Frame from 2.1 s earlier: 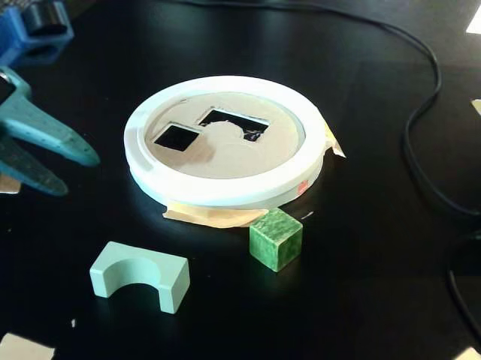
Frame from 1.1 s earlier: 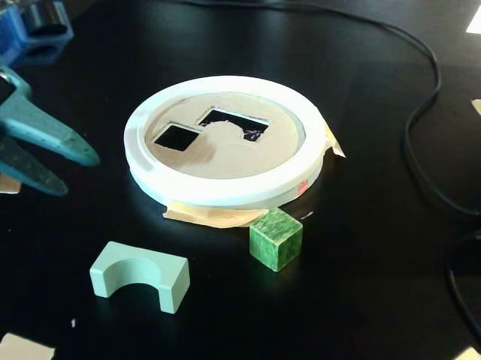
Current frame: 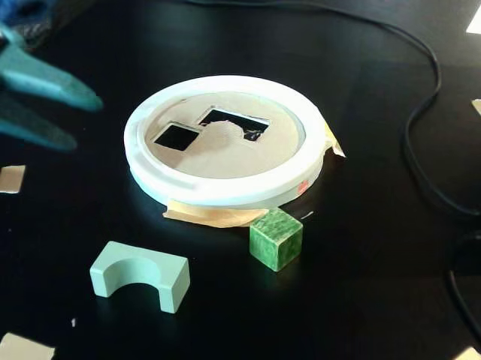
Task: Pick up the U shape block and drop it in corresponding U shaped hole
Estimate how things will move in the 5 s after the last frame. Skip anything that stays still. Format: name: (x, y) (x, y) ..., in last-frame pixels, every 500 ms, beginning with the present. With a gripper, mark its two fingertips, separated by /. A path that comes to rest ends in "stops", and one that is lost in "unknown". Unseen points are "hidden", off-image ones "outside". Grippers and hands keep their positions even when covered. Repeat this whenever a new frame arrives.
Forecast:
mint green U-shaped block: (140, 275) (140, 275) (140, 275) (140, 275) (139, 275) (137, 275) (136, 274) (134, 274) (125, 247) (143, 218) (152, 109)
gripper: (93, 170)/(65, 187) (137, 154)/(104, 144) (170, 183)/(150, 155) (112, 229)/(117, 187) (104, 236)/(110, 194) (100, 240)/(104, 209) (112, 242)/(116, 211) (110, 253)/(114, 222) (109, 250)/(109, 250) (129, 229)/(129, 229) (140, 129)/(140, 129)

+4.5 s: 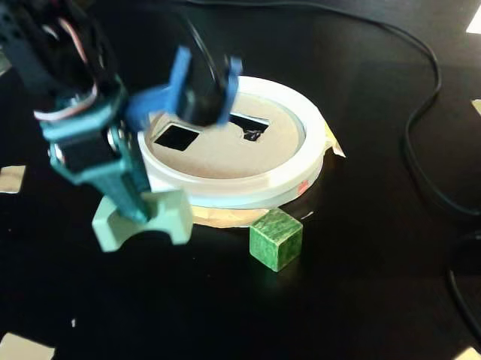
mint green U-shaped block: (143, 218) (152, 109) (181, 70) (197, 81) (214, 92) (227, 102) (228, 110) stops
gripper: (129, 229)/(129, 229) (140, 129)/(140, 129) (184, 87)/(184, 87) (218, 100)/(218, 100) (217, 112)/(217, 112) (214, 109)/(213, 102) (215, 111)/(209, 82) (226, 126)/(222, 95) (238, 85)/(226, 57) (165, 68)/(138, 49) (201, 89)/(166, 81)

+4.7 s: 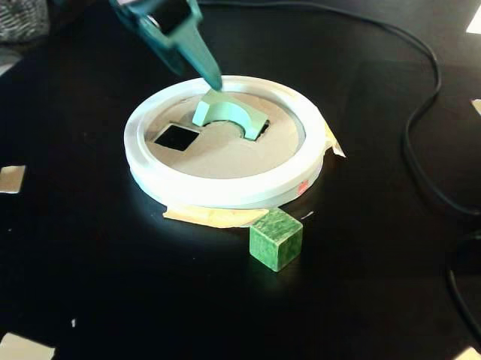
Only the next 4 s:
gripper: (176, 86)/(144, 72) (207, 94)/(170, 87) (202, 107)/(165, 100) (215, 113)/(179, 108) (224, 122)/(185, 120) (223, 133)/(184, 130) (205, 124)/(164, 117) (153, 101)/(112, 92) (55, 169)/(34, 175)

